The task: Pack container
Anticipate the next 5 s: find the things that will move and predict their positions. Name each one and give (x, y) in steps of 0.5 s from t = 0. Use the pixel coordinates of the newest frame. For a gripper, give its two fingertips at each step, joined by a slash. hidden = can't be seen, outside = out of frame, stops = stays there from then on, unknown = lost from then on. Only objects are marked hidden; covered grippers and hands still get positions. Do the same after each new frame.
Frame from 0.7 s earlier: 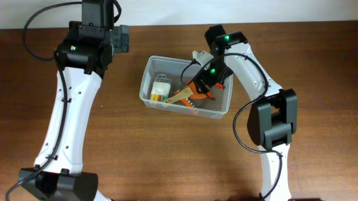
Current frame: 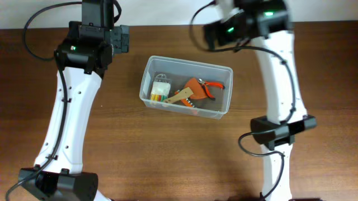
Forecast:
robot's right gripper: (204, 40)/(231, 31) (237, 23)/(268, 21) (237, 23)/(268, 21) (235, 19)/(268, 15) (300, 51)/(354, 42) (294, 94)/(344, 86) (260, 113)/(296, 107) (255, 118)/(287, 115) (251, 121)/(282, 119) stops

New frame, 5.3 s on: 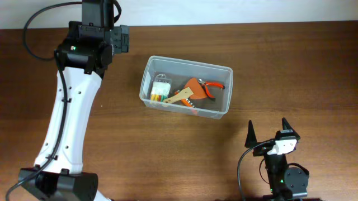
robot's left gripper: (83, 31)/(117, 34) (21, 33)/(74, 28) outside/(36, 132) (56, 122)/(93, 114) (79, 130)/(109, 124) (84, 135)/(112, 128) (88, 137)/(115, 130) (86, 135)/(116, 133) stops

